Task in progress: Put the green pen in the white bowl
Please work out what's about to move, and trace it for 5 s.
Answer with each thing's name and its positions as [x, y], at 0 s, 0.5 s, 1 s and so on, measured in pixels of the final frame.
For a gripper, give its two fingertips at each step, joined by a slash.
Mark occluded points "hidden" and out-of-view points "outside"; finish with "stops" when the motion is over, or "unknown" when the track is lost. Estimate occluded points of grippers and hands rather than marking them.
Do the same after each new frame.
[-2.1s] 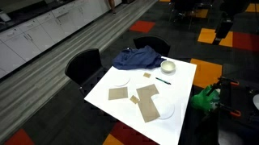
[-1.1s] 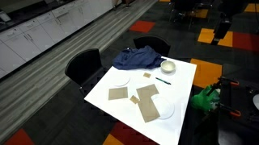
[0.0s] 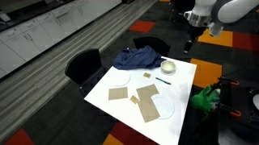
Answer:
gripper: [189, 46]/[185, 54] [187, 55]/[184, 63] [183, 59]/[180, 68] [183, 59]/[180, 68] [180, 64]/[178, 73] [172, 70]/[170, 78] [169, 73]/[166, 81] [167, 75]/[164, 82] [165, 77]/[164, 82] [164, 80]/[163, 81] [162, 79]/[162, 80]

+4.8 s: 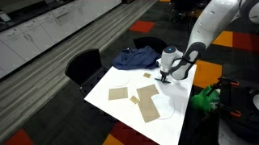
green pen: [163, 81] [162, 72] [161, 64] [164, 58] [168, 55] [170, 56] [168, 59] [166, 63] stops
gripper: [163, 80]/[163, 81] [161, 74]/[160, 75] [161, 63]/[160, 64] [165, 56]/[164, 57] [169, 55]/[167, 55] [170, 55]/[169, 56] [169, 58]/[168, 59] [166, 61]/[165, 62] [167, 62]/[162, 65] [167, 60]/[160, 64] [167, 62]/[160, 67]

